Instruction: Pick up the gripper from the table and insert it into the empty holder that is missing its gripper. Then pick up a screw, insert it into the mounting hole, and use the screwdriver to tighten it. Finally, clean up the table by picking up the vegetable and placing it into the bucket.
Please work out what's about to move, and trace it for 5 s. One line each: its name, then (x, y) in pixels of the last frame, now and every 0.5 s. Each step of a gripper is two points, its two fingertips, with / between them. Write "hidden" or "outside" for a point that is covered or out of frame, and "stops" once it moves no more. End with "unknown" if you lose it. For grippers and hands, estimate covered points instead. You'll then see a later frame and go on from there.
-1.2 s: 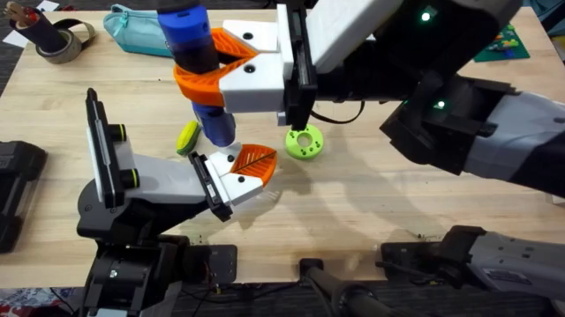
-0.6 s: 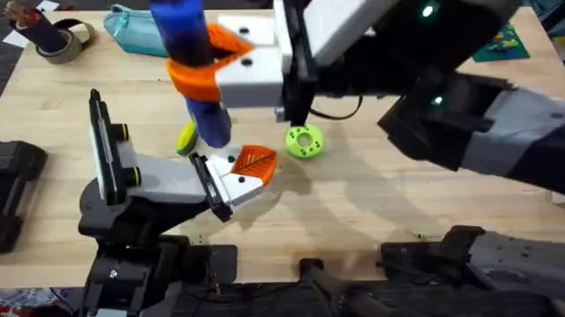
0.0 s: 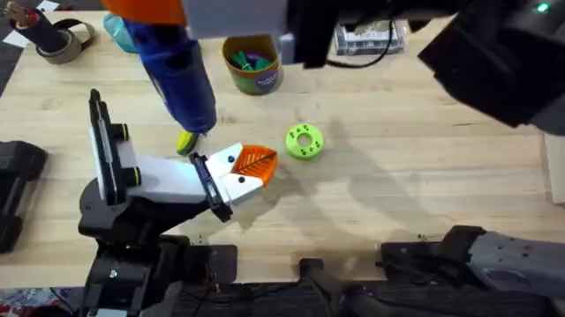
blue electric screwdriver: (156, 31) (206, 31) (205, 56) (202, 61) (196, 65) (197, 68) (198, 70) stops
right gripper: (102, 0)/(111, 0) (170, 0)/(177, 0) (177, 52)/(185, 28) (173, 59)/(180, 36) (165, 64)/(173, 42) (169, 68)/(175, 47) (173, 75)/(178, 54) stops

